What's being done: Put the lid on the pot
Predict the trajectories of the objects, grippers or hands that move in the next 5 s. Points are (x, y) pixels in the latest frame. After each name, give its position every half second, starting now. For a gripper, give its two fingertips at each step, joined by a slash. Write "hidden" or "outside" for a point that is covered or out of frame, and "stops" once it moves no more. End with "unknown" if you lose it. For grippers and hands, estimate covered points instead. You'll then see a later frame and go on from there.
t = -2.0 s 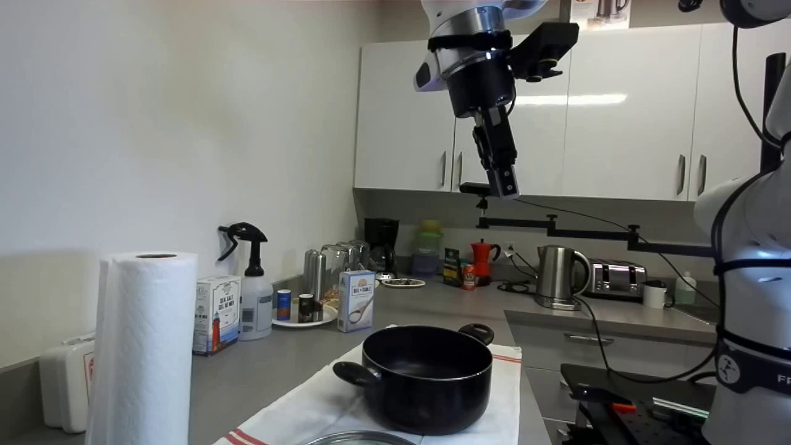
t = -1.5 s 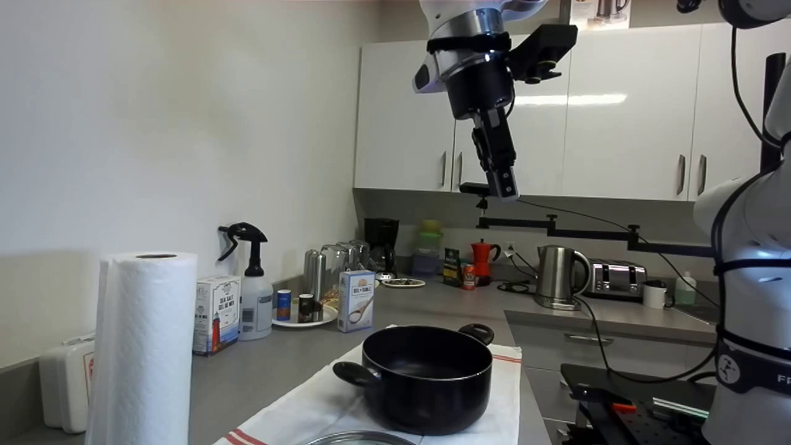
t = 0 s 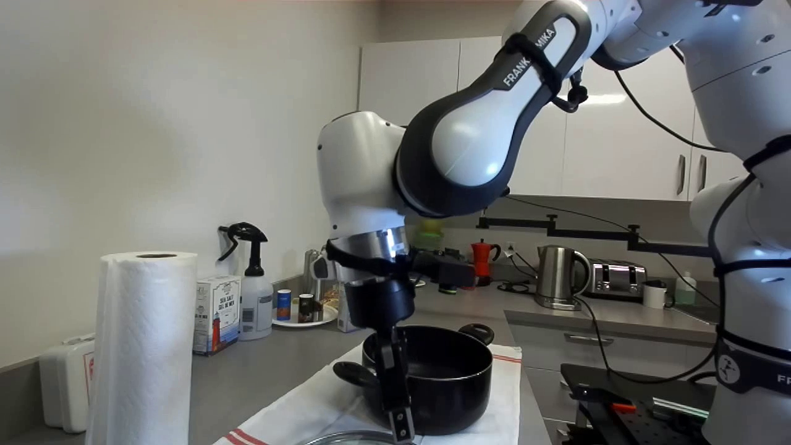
glass lid with black knob: (360, 443) (360, 443) (360, 443) (360, 443) (359, 443) (361, 443) (367, 442) (374, 440) (381, 412) (388, 382) (403, 360)
gripper: (400, 392)/(405, 435) (372, 424)/outside (364, 437)/outside (364, 443)/outside outside outside outside outside (381, 384)/(394, 406) (390, 338)/(395, 352) (407, 323)/(406, 332)

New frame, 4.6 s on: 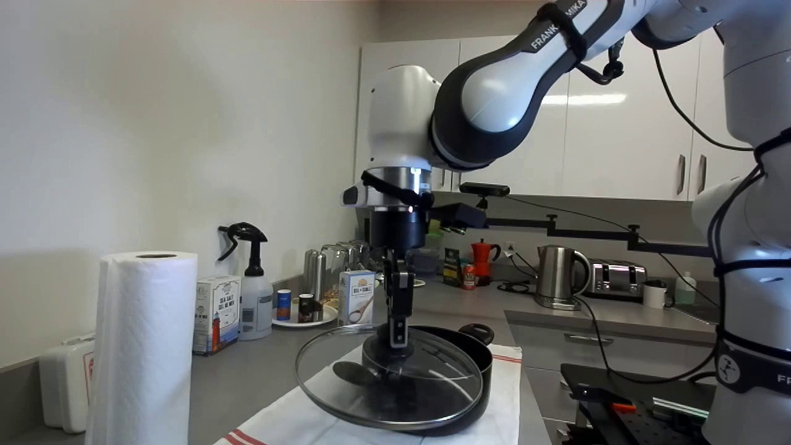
glass lid with black knob: (389, 376) (406, 356) (419, 346) (428, 342) (429, 343) (430, 344) (431, 342) (430, 341) (426, 345) (424, 347) (421, 351)
gripper: (393, 333)/(397, 346) (410, 322)/(409, 331) (424, 318)/(420, 324) (435, 317)/(429, 322) (438, 319)/(431, 324) (436, 319)/(429, 323) (438, 318)/(431, 324) (438, 317)/(430, 323) (432, 322)/(425, 329) (430, 322)/(423, 329) (428, 326)/(419, 332)

